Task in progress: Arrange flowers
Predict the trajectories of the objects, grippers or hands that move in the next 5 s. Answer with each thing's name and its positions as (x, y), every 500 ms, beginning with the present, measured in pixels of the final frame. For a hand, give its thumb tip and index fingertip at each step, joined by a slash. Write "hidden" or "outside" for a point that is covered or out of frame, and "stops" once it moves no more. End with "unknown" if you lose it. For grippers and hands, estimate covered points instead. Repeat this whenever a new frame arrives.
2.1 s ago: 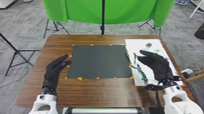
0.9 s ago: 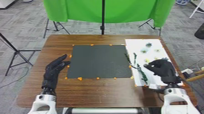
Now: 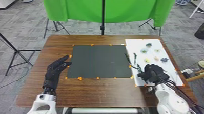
dark green leafy sprig: (142, 74) (142, 74) (146, 70) (122, 62) (90, 65) (83, 72) (83, 72) (83, 72) (81, 72) stops
left robot hand: (71, 63)/(68, 56) (71, 64)/(69, 57) (71, 64)/(68, 57) (64, 61)/(62, 56) (56, 57)/(54, 53) (59, 58)/(57, 54) (61, 59)/(59, 55) (60, 60)/(58, 56) (61, 60)/(59, 56) stops
right robot hand: (138, 75)/(145, 70) (140, 75)/(143, 70) (143, 68)/(147, 64) (119, 60)/(122, 56) (88, 61)/(90, 56) (81, 68)/(84, 64) (78, 64)/(85, 60) (91, 73)/(94, 67) (84, 76)/(87, 69) (83, 73)/(86, 66) (121, 56)/(127, 50)

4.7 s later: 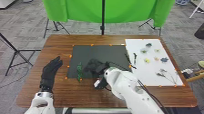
thin branched sprig with tufts: (167, 76) (167, 76) (167, 76) (167, 75) (157, 69) (124, 57) (97, 66) (94, 68) (94, 69) stops
left robot hand: (62, 61)/(60, 56) (61, 62)/(59, 57) (62, 62)/(59, 57) (62, 63)/(60, 58) (63, 63)/(60, 58) (63, 63)/(61, 58) (64, 63)/(62, 58) stops
right robot hand: (84, 70)/(89, 63) (146, 46)/(152, 41) (159, 64)/(168, 59) (166, 72)/(172, 68) (156, 67)/(159, 64) (122, 56)/(124, 52) (97, 63)/(98, 59) (92, 65)/(96, 60) (92, 61)/(97, 57) (110, 48)/(116, 44) (127, 54)/(136, 49)

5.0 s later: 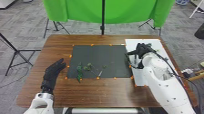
forked green stem: (131, 60) (131, 60) (131, 60) (130, 59) (126, 59) (115, 66) (116, 67) stops
right robot hand: (127, 54)/(136, 49) (125, 57)/(134, 53) (128, 59)/(129, 54) (126, 57)/(127, 52) (121, 56)/(123, 52) (109, 64)/(113, 60) (111, 65)/(113, 60) (112, 66)/(115, 60) (111, 67)/(115, 60) (128, 59)/(133, 53) (143, 54)/(148, 49)

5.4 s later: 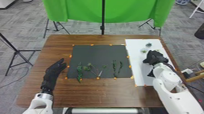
left robot hand: (66, 64)/(63, 59) (59, 63)/(55, 58) (56, 62)/(52, 57) (54, 61)/(50, 57) (55, 61)/(51, 57) (56, 60)/(52, 56) (54, 61)/(51, 57) (53, 63)/(50, 59) (54, 64)/(50, 59) stops
right robot hand: (143, 62)/(148, 59) (136, 56)/(138, 52) (104, 59)/(104, 54) (72, 62)/(69, 55) (72, 64)/(70, 57) (72, 66)/(71, 59) (101, 45)/(104, 38) (153, 51)/(159, 46) (153, 58)/(158, 54) (147, 56)/(149, 53) (110, 46)/(110, 42)

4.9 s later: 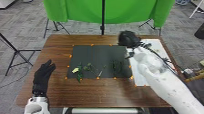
pale pink flower: hidden (82, 51) (81, 55) (80, 60) (81, 60) stops
dark blue flower: (164, 60) (164, 60) (164, 60) (164, 60) (164, 60) (164, 60) hidden (165, 60) (161, 58) (136, 52) (90, 57)
right robot hand: (119, 44)/(120, 40) (84, 53)/(81, 48) (83, 57)/(80, 52) (82, 61)/(79, 55) (82, 61)/(81, 54) (74, 51)/(79, 44) (117, 41)/(122, 36) (160, 54)/(167, 50) (159, 59)/(163, 55) (135, 52)/(137, 48) (88, 57)/(89, 52)

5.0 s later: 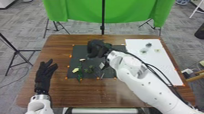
dark blue flower: (90, 57) (87, 63) (86, 66) stops
pale blue flower: (144, 51) (144, 51) (144, 51) (144, 51) (144, 51) (144, 51) (144, 51) (144, 51) (132, 49) (108, 54) (100, 63)
right robot hand: (88, 57)/(89, 52) (87, 63)/(86, 58) (86, 66)/(84, 61) (87, 67)/(86, 61) (84, 66)/(85, 60) (89, 56)/(90, 50) (134, 39)/(140, 33) (141, 51)/(144, 46) (131, 52)/(132, 47) (108, 57)/(108, 52) (100, 65)/(99, 60)

